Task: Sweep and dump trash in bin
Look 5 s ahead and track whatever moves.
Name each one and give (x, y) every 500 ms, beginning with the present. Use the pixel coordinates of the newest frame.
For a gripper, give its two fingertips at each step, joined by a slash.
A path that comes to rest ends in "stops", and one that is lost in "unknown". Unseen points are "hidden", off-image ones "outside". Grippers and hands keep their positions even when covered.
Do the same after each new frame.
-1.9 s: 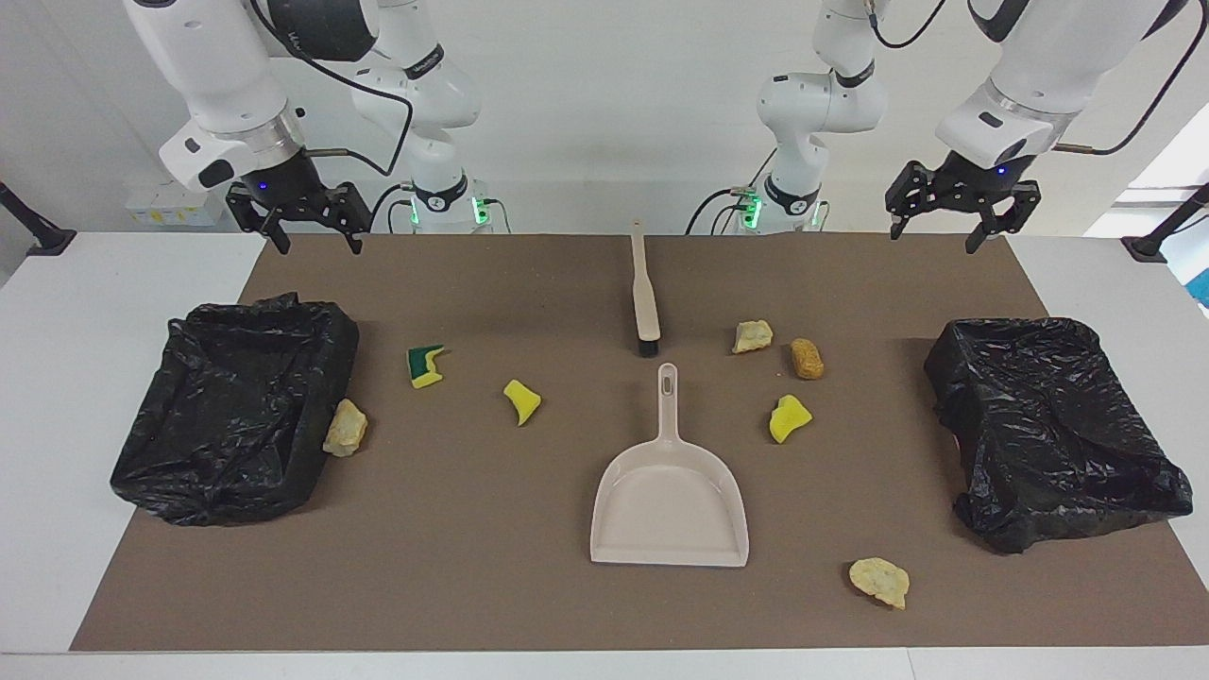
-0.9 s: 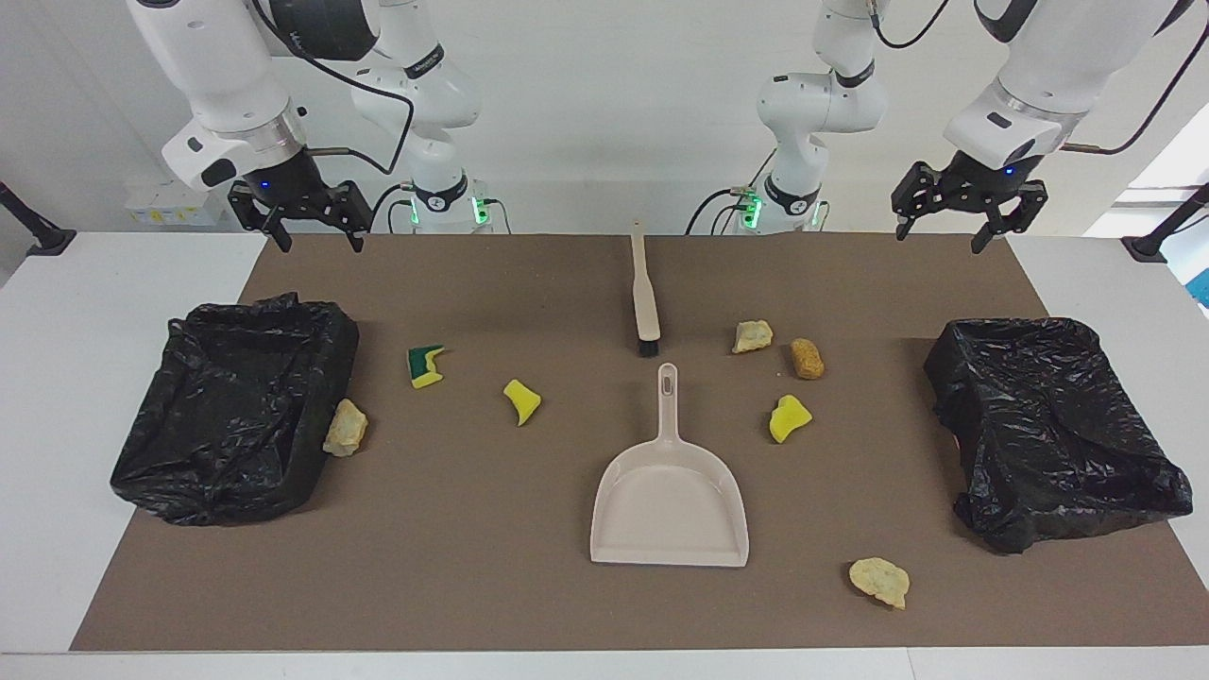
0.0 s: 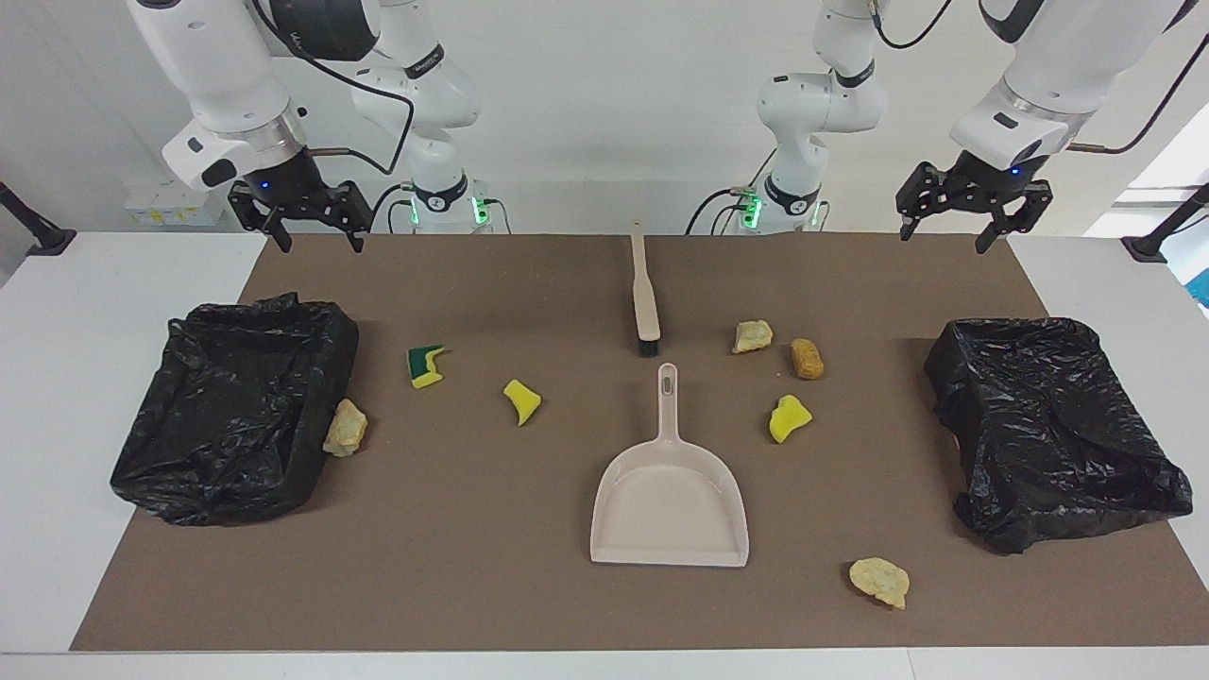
robot's left gripper: (909, 236)/(979, 246) (909, 236)/(979, 246) (907, 236)/(977, 246) (841, 248)/(907, 263) (737, 245)/(796, 257) (681, 246)/(735, 255) (637, 252)/(684, 260) (613, 250)/(658, 256) (617, 252)/(660, 256) (622, 251)/(652, 253) (643, 253)/(656, 254)
robot's right gripper: (290, 247)/(357, 248) (290, 247)/(357, 248) (290, 247)/(357, 248) (300, 250)/(366, 249) (350, 273)/(414, 267) (441, 320)/(502, 314) (545, 361)/(602, 363) (619, 399)/(674, 401) (638, 403)/(683, 405) (649, 408)/(666, 408) (628, 396)/(646, 394)

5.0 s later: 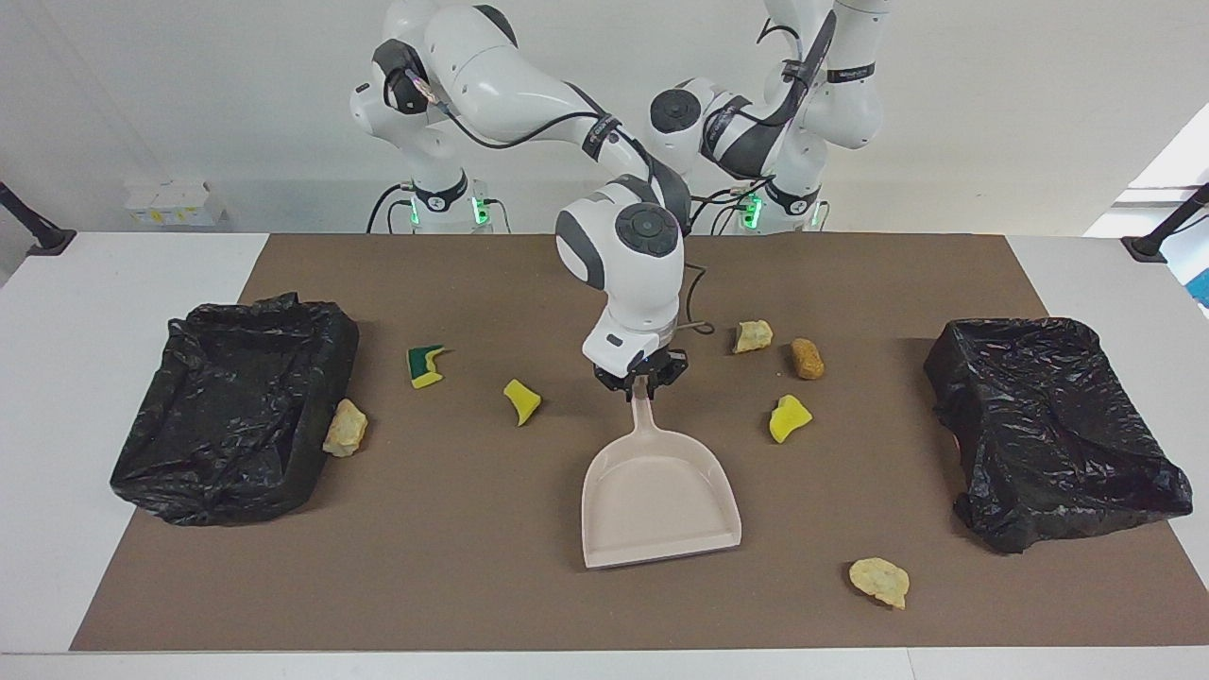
beige dustpan: (657, 484) (627, 450) (610, 414) (597, 378) (592, 364) (601, 368) (614, 373) stops
beige hand brush with black bristles: hidden (758, 306) (784, 305) (817, 304) (811, 306) (773, 313) (725, 326) (672, 328) (677, 335) (740, 361) (810, 388)
pale bread chunk: (752, 336) (752, 336) (752, 336) (752, 336) (752, 336) (745, 342) (708, 361) (659, 376) (644, 381) stops
brown oval food piece: (807, 357) (807, 357) (807, 357) (807, 357) (807, 357) (789, 371) (770, 387) stops
robot's left gripper: (640, 253)/(653, 254) (716, 247)/(729, 245) (776, 259)/(789, 255) (789, 255)/(800, 250) (770, 261)/(780, 255) (729, 278)/(739, 272) (688, 293)/(699, 288) (644, 282)/(656, 281) (640, 279)/(653, 278) (707, 305)/(721, 303) (820, 338)/(835, 337)
robot's right gripper: (629, 399)/(647, 397) (566, 378)/(582, 369) (523, 344)/(533, 329) (518, 345)/(523, 329) (518, 346)/(521, 331) (528, 355)/(531, 341) (537, 368)/(538, 354) (545, 372)/(546, 358) stops

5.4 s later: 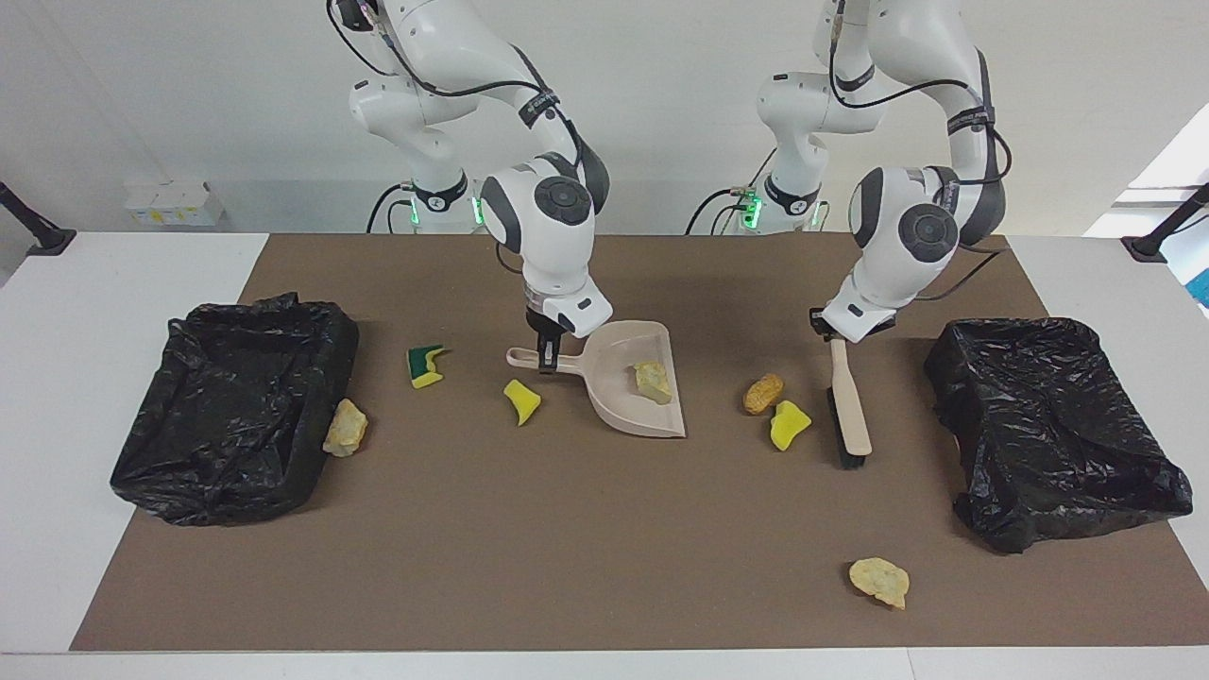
beige hand brush with black bristles: (846, 399) (763, 369) (676, 341) (698, 364) (741, 397) (850, 454) (913, 508) (931, 557) (891, 533) (833, 471) (792, 420)
pale bread chunk: (654, 382) (635, 379) (612, 375) (611, 374) (618, 376) (616, 375) (613, 370) stops
brown oval food piece: (763, 393) (708, 368) (644, 340) (631, 339) (629, 340) (628, 339) (627, 335) stops
yellow sponge piece: (790, 425) (723, 407) (645, 385) (634, 384) (638, 389) (637, 388) (634, 386) stops
flat pale bread piece with crust: (878, 582) (878, 582) (878, 582) (878, 582) (878, 582) (878, 582) (878, 582) (877, 580) (845, 560) (796, 529) (774, 516)
robot's left gripper: (829, 339)/(843, 339) (758, 317)/(772, 319) (674, 291)/(686, 293) (667, 294)/(680, 296) (724, 335)/(738, 336) (839, 384)/(855, 385) (897, 431)/(915, 433) (915, 484)/(933, 486) (907, 469)/(924, 476) (861, 405)/(875, 414) (822, 356)/(835, 365)

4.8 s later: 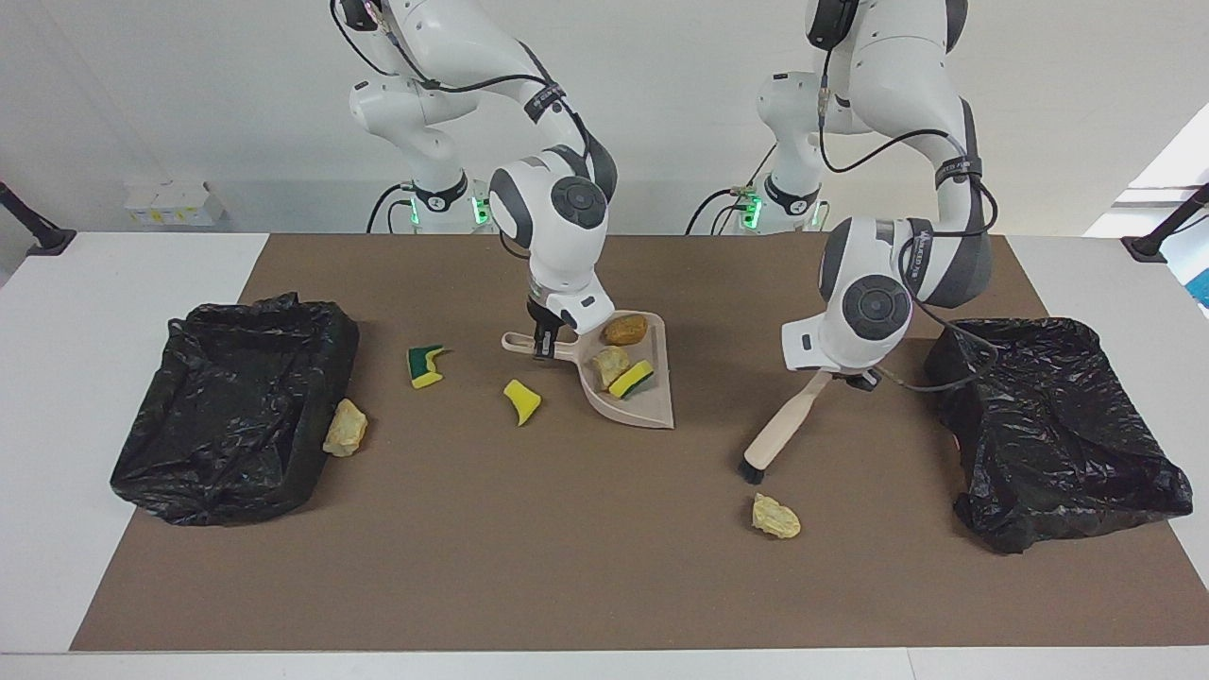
beige dustpan: (612, 365) (612, 365) (612, 365) (612, 365) (612, 365) (612, 365) (612, 365) (612, 365) (612, 365) (601, 368) (585, 370)
beige hand brush with black bristles: (790, 421) (797, 418) (818, 488) (832, 519) (826, 519) (797, 472) (754, 405) (716, 376) (687, 360) (646, 348) (687, 325)
pale bread chunk: (610, 365) (610, 365) (610, 365) (610, 365) (610, 365) (610, 365) (610, 365) (610, 365) (609, 365) (590, 365) (572, 368)
brown oval food piece: (625, 329) (625, 329) (625, 329) (625, 329) (625, 329) (625, 329) (625, 329) (625, 329) (625, 329) (613, 334) (596, 334)
yellow sponge piece: (631, 380) (631, 380) (631, 380) (631, 380) (631, 380) (631, 380) (632, 380) (638, 381) (634, 383) (600, 387) (581, 389)
flat pale bread piece with crust: (774, 516) (774, 516) (774, 516) (774, 516) (769, 511) (746, 479) (710, 415) (683, 387) (663, 376) (625, 376) (613, 376)
robot's left gripper: (824, 365)/(836, 374) (835, 366)/(848, 376) (859, 431)/(874, 442) (882, 477)/(897, 488) (873, 476)/(886, 488) (856, 434)/(867, 446) (803, 360)/(813, 370) (726, 317)/(738, 323) (686, 300)/(699, 302) (633, 289)/(646, 290) (661, 263)/(674, 263)
robot's right gripper: (539, 358)/(541, 344) (539, 358)/(541, 344) (539, 358)/(541, 344) (539, 358)/(541, 344) (539, 358)/(541, 344) (539, 358)/(541, 344) (539, 358)/(541, 344) (539, 358)/(540, 344) (538, 359)/(540, 344) (527, 360)/(530, 346) (509, 363)/(511, 348)

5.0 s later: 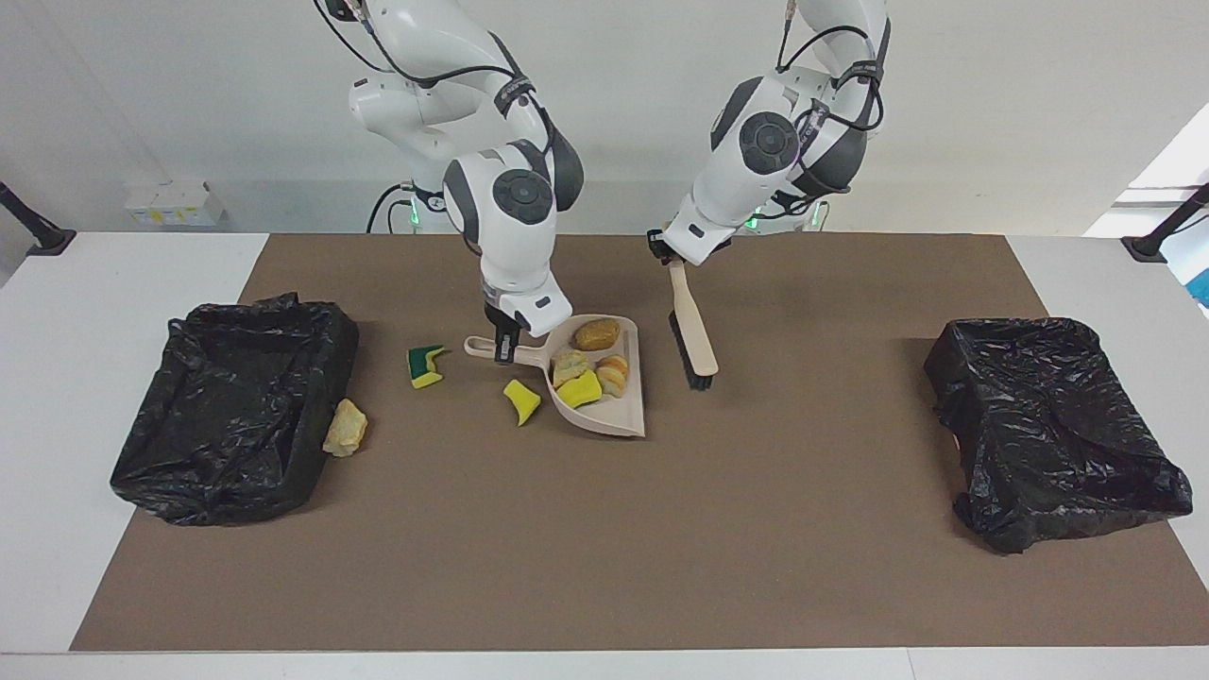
beige dustpan: (584, 370) (520, 354) (426, 337) (315, 334) (226, 344) (168, 344) (155, 346) (159, 349) (184, 354) (256, 363) (360, 387)
beige hand brush with black bristles: (689, 323) (673, 292) (655, 272) stops
pale bread chunk: (571, 368) (509, 350) (411, 334) (297, 327) (211, 336) (188, 344) (253, 374) (240, 372) hidden hidden (230, 376)
brown oval food piece: (595, 334) (538, 312) (452, 294) (345, 293) (268, 305) (242, 315) (294, 341) (297, 336) (297, 336) hidden hidden
yellow sponge piece: (580, 389) (520, 376) (417, 362) (299, 357) (211, 365) (178, 373) (225, 395) (234, 400) hidden (232, 402) (232, 402)
flat pale bread piece with crust: (612, 376) (557, 354) (464, 339) (352, 336) (267, 349) (236, 361) (285, 385) (283, 385) (283, 385) hidden hidden
robot's left gripper: (663, 262)/(676, 262) (655, 243)/(667, 242) (635, 231)/(647, 230) (637, 231)/(649, 231) (626, 228)/(653, 227) (617, 274)/(665, 277) (673, 335)/(727, 340) (788, 313)/(852, 321) (841, 255)/(910, 264) (852, 244)/(921, 253) (870, 245)/(938, 257)
robot's right gripper: (506, 363)/(508, 348) (434, 354)/(437, 337) (331, 336)/(336, 319) (198, 321)/(206, 303) (96, 316)/(107, 299) (27, 297)/(38, 279) (19, 297)/(32, 279) (17, 297)/(30, 279) (51, 306)/(65, 289) (128, 323)/(142, 307) (277, 331)/(293, 317)

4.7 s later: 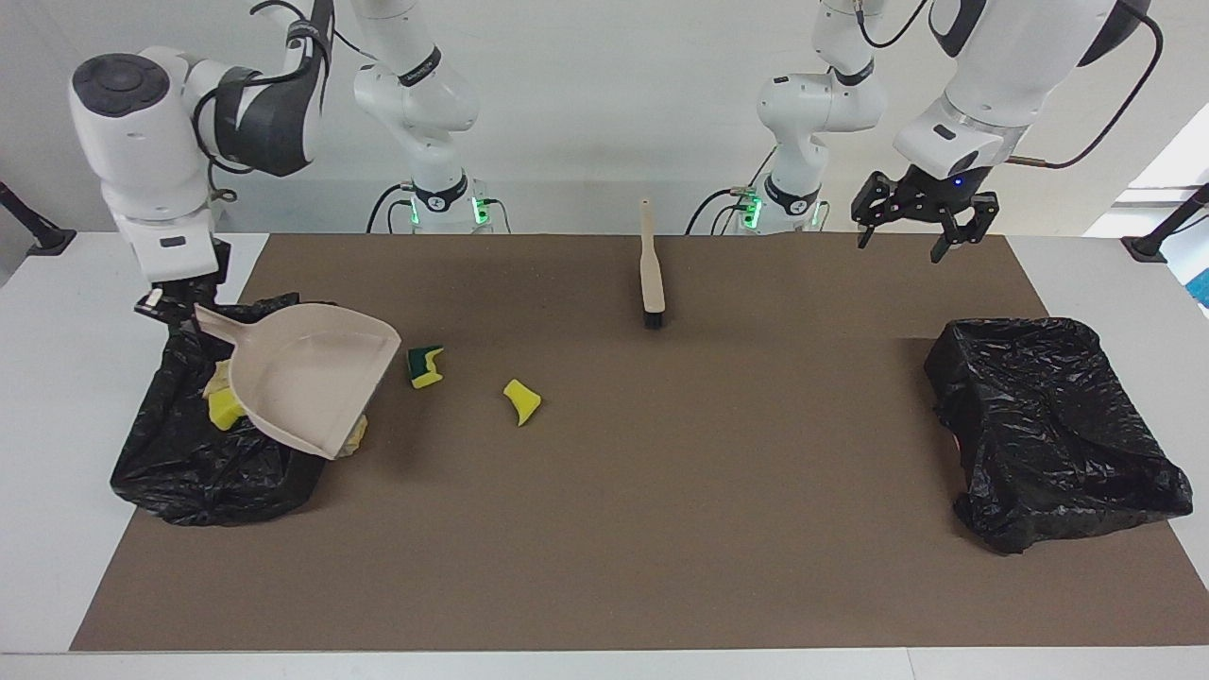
beige dustpan: (306, 372) (409, 400) (508, 415) (589, 417) (639, 436) (655, 447) stops
robot's left gripper: (865, 244)/(932, 256) (874, 245)/(942, 257) (876, 245)/(943, 257) (876, 245)/(944, 257) (876, 245)/(944, 257) (876, 245)/(944, 257) (876, 245)/(944, 257) (876, 245)/(944, 257) (875, 245)/(943, 257) (817, 264)/(884, 278) (705, 309)/(766, 323)
robot's right gripper: (189, 328)/(204, 313) (334, 332)/(353, 321) (478, 328)/(497, 323) (572, 328)/(591, 325) (629, 359)/(647, 358) (639, 367)/(660, 367) (640, 346)/(679, 348) (634, 290)/(681, 293) (633, 250)/(677, 252) (624, 230)/(664, 232) (636, 232)/(649, 233)

